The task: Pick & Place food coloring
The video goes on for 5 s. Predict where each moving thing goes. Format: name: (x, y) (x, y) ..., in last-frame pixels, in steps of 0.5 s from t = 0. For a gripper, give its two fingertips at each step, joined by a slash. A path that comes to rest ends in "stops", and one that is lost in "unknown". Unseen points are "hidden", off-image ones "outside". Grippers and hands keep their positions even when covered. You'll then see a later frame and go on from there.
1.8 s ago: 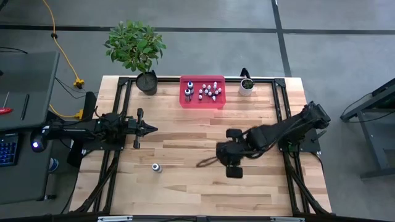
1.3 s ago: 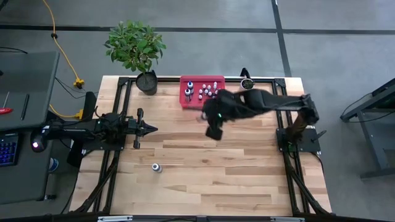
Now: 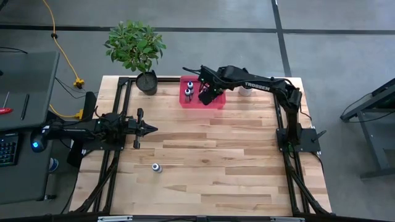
right gripper: (212, 88)/(209, 93) (220, 94)/(217, 99) (221, 94)/(216, 101) (213, 91)/(208, 99) (206, 88)/(200, 97) (197, 95)/(192, 106) (186, 120)/(183, 132) (175, 144)/(174, 157) (165, 155)/(166, 168) (157, 157)/(159, 170) (155, 158)/(157, 170)

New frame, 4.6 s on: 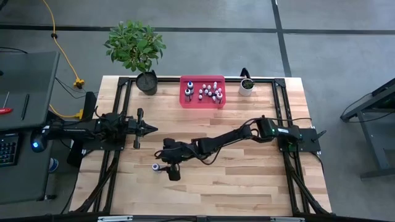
white-capped food coloring bottle: (157, 168) (157, 168) (157, 168) (157, 168) (156, 166) (164, 139) (170, 120) hidden hidden hidden hidden
right gripper: (156, 158)/(157, 170) (155, 158)/(157, 170) (151, 163)/(152, 175) (152, 164)/(153, 173) (152, 164)/(153, 170) (163, 136)/(161, 142) (181, 107)/(176, 112) (201, 94)/(195, 96) (209, 93)/(203, 95) (208, 95)/(202, 97) (208, 96)/(201, 98)

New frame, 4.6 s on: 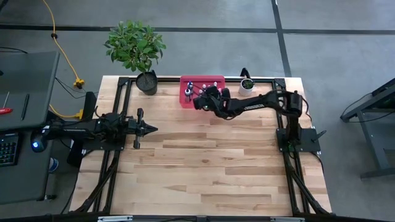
right gripper: (207, 95)/(202, 97) (208, 96)/(201, 99) (209, 95)/(200, 100) (209, 91)/(200, 99) (212, 90)/(205, 100) (230, 105)/(225, 115) (238, 119)/(240, 130) (247, 126)/(253, 138) (248, 125)/(253, 139) (245, 127)/(248, 140) (244, 127)/(245, 139)

